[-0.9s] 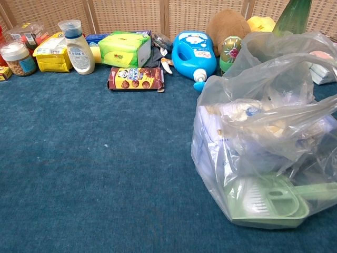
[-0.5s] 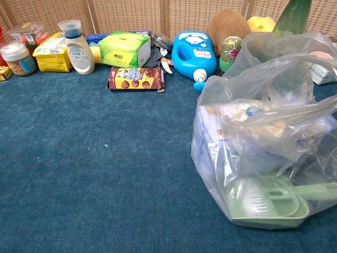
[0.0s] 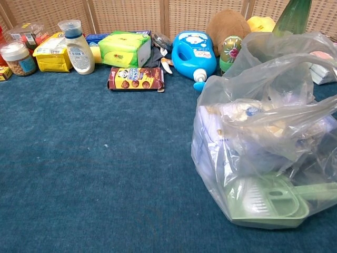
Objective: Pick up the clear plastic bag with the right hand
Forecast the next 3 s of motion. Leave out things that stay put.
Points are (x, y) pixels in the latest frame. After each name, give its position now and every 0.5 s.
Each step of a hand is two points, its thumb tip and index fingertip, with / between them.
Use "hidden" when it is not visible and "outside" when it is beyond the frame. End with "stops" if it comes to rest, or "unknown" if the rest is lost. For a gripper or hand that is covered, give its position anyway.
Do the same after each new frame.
clear plastic bag with items inside: (270, 132) (270, 132) (270, 132) (270, 131) (269, 131) (270, 124) (278, 103)
right robot hand: outside outside (336, 74)/(328, 87) (298, 61)/(281, 83) (271, 33)/(246, 39) outside outside

